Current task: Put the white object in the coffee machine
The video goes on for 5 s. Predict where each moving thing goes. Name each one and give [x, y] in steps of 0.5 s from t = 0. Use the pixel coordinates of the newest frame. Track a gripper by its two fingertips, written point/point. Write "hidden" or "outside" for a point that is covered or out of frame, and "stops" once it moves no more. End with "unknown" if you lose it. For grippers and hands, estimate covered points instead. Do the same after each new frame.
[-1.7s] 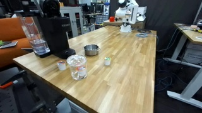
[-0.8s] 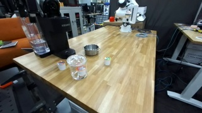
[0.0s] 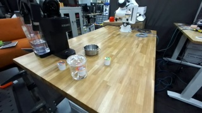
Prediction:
black two-finger gripper: [27, 24]/[36, 30] [30, 28]/[39, 36] [34, 33]/[42, 41] [36, 39]/[45, 47] [38, 46]/[47, 54] [40, 52]/[49, 60] [47, 51]/[55, 58] [53, 54]/[60, 62] [54, 56]/[62, 65] [52, 60]/[60, 69] [54, 61]/[62, 69]

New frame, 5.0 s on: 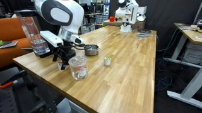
white coffee pod with orange-rimmed lid: [62, 65] [61, 66] [61, 65] [60, 63] [58, 56] [55, 47] [53, 39] [52, 29] [50, 18] [46, 11] [49, 9]
black two-finger gripper: [54, 61]/[62, 69] [54, 64]/[61, 70] [54, 65]/[59, 70] [53, 63]/[58, 67] [51, 56]/[56, 61] [48, 47]/[54, 51] [46, 38]/[52, 42] [45, 27]/[50, 31] [43, 18]/[48, 21] [39, 12]/[44, 14] [43, 10]/[48, 12]

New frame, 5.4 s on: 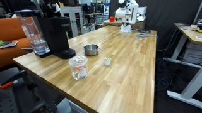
white coffee pod with orange-rimmed lid: [54, 7] [54, 7] [52, 8] [52, 9] [54, 11] [55, 12] [55, 12] [55, 12] [56, 12] [57, 13] [58, 14]
black two-finger gripper: [48, 8]/[53, 11] [49, 9]/[54, 11] [47, 10]/[53, 13] [47, 11]/[53, 14] [50, 12]/[55, 15] [52, 13]/[57, 17] [51, 13]/[56, 16] [51, 13]/[56, 17] [51, 12]/[58, 17] [51, 12]/[59, 17] [51, 11]/[61, 17]

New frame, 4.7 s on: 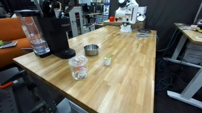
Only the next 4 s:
white coffee pod with orange-rimmed lid: [58, 13] [58, 15] [58, 17] [57, 19] stops

